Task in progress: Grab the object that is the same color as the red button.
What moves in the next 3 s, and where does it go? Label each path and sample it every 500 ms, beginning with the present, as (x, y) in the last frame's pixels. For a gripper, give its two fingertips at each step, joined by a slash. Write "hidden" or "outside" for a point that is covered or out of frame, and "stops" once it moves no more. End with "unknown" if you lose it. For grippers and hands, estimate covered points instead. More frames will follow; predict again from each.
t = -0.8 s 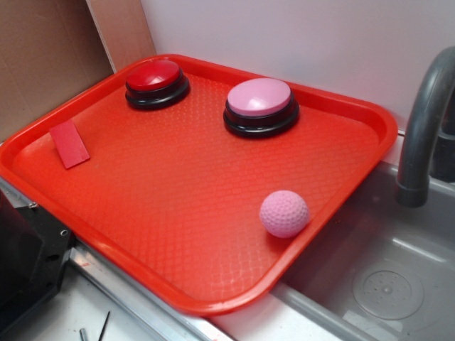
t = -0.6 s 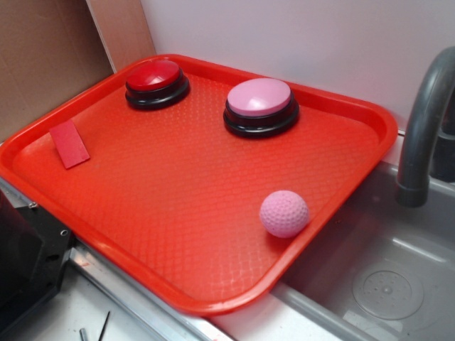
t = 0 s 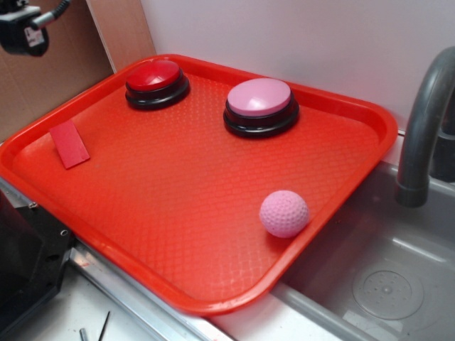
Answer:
red triangular block: (69, 144) (69, 144) (70, 144) (72, 145) (73, 145) (66, 128) (55, 74)
robot's right gripper: outside/(31, 50) outside/(36, 65) (22, 120)/(72, 102) (56, 140)/(105, 128) (54, 150)/(97, 141) (62, 145)/(97, 139) (54, 71)/(92, 70)

